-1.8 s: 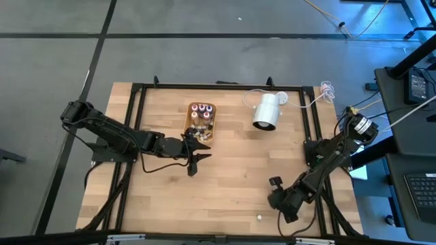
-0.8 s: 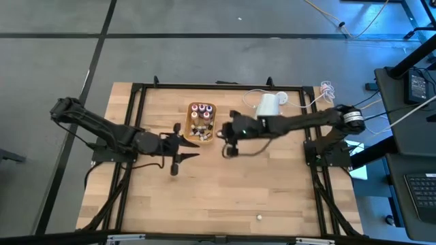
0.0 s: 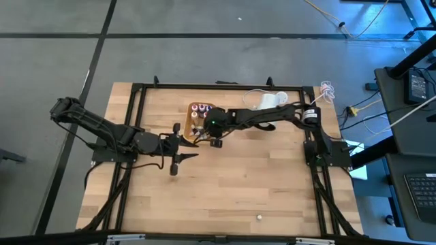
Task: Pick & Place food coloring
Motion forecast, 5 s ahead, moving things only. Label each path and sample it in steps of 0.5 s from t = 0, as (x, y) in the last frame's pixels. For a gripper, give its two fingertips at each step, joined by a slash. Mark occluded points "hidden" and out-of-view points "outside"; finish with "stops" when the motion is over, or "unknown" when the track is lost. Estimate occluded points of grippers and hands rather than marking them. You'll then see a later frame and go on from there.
robot's right gripper: (209, 132)/(209, 129) (209, 133)/(209, 129) (210, 131)/(211, 124) (229, 171)/(227, 163) (255, 214)/(250, 207) (260, 224)/(256, 217) (263, 222)/(258, 214) (262, 221)/(258, 214) (260, 223)/(256, 216) (260, 221)/(257, 216) (258, 209)/(257, 206)

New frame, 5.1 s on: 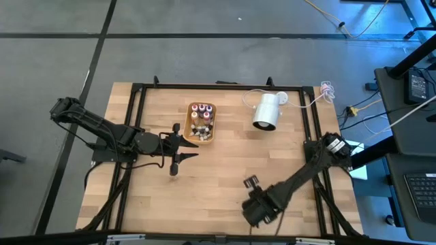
robot's left gripper: (199, 147)/(199, 154) (199, 148)/(199, 154) (199, 148)/(199, 154) (199, 148)/(199, 154) (199, 148)/(199, 154) (199, 148)/(198, 155) (198, 147)/(198, 153) (189, 141)/(189, 147) (173, 131)/(173, 136) (170, 122)/(170, 127) (169, 119)/(170, 124)
robot's right gripper: (256, 201)/(254, 198) (229, 157)/(228, 154) (208, 127)/(207, 124) (209, 129)/(209, 125) (209, 131)/(208, 128) (209, 131)/(209, 128) (210, 129)/(210, 126) (235, 142)/(235, 139) (259, 148)/(258, 145) (266, 139)/(266, 135) (270, 135)/(270, 132)

